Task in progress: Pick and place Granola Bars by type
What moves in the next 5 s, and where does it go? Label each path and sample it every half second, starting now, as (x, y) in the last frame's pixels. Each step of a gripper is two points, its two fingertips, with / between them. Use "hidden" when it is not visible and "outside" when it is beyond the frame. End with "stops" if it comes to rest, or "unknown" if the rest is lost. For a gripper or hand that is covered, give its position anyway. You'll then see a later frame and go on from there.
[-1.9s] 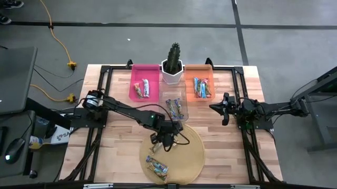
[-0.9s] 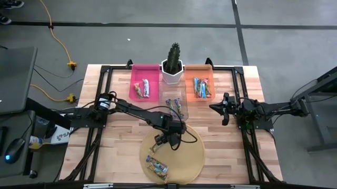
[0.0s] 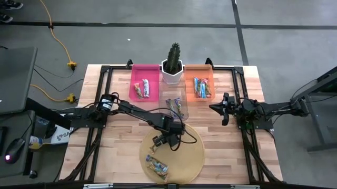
brown and white granola bar: hidden hidden hidden (193, 136) (183, 118) (165, 88) (147, 58) (131, 48) (128, 49) (132, 59) (138, 72)
robot's left gripper: (174, 139)/(169, 141) (173, 139)/(170, 141) (180, 139)/(177, 141) (191, 141)/(190, 145) (200, 124)/(200, 128) (184, 79)/(185, 83) (152, 50)/(156, 54) (134, 37)/(138, 40) (126, 33)/(130, 34) (136, 53)/(139, 54) (138, 69)/(141, 69)

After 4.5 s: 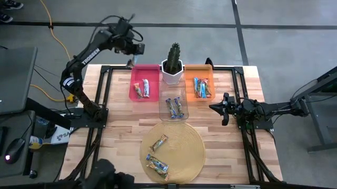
brown and white granola bar: (132, 59) (138, 72) (139, 82) (140, 87) stops
robot's left gripper: (136, 53)/(139, 54) (138, 69)/(141, 69) (137, 79)/(140, 79) (138, 81)/(141, 81) (141, 78)/(147, 78) (142, 69)/(146, 71) (146, 90)/(148, 96) (155, 114)/(158, 122) (152, 127)/(157, 132) (151, 135)/(155, 141) (152, 139)/(156, 148)

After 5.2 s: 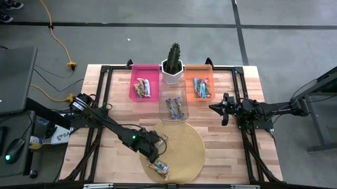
robot's left gripper: (153, 140)/(157, 150) (151, 141)/(156, 148) (151, 142)/(155, 147) (153, 141)/(155, 145) (162, 136)/(164, 141) (157, 137)/(159, 141) (156, 138)/(159, 145) (154, 140)/(157, 147) (156, 141)/(158, 149) (156, 141)/(158, 146) (156, 143)/(157, 146)

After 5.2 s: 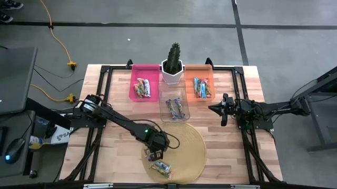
gold granola bar: (154, 149) (154, 144) (149, 133) (144, 123) (143, 110) (137, 85) (128, 61) (131, 57) (139, 72) (141, 83) (143, 87)
robot's left gripper: (156, 145)/(157, 148) (158, 144)/(158, 147) (154, 132)/(155, 135) (149, 118)/(149, 121) (149, 112)/(148, 115) (139, 75)/(141, 78) (122, 51)/(126, 53) (130, 54)/(133, 54) (137, 64)/(140, 64) (139, 80)/(142, 80) (141, 83)/(144, 83)

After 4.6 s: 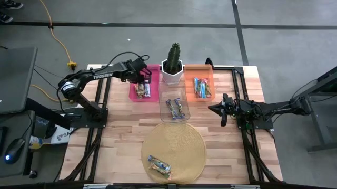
robot's left gripper: (139, 81)/(142, 81) (141, 83)/(144, 84) (144, 83)/(149, 85) (147, 84)/(149, 87) (143, 113)/(140, 118) (144, 140)/(141, 147) (151, 152)/(148, 158) (157, 156)/(153, 161) stops

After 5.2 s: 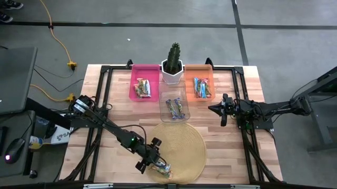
blue granola bar: (160, 163) (160, 163) (161, 163) (161, 162) (165, 153) (170, 143) (174, 134) (177, 103) (174, 71) (167, 74) (169, 92)
robot's left gripper: (159, 157)/(155, 163) (157, 160)/(153, 166) (158, 157)/(155, 163) (157, 157)/(156, 161) (159, 155)/(158, 158) (163, 142)/(163, 145) (170, 133)/(171, 136) (174, 108)/(177, 110) (172, 73)/(175, 74) (163, 78)/(166, 78) (169, 95)/(172, 95)

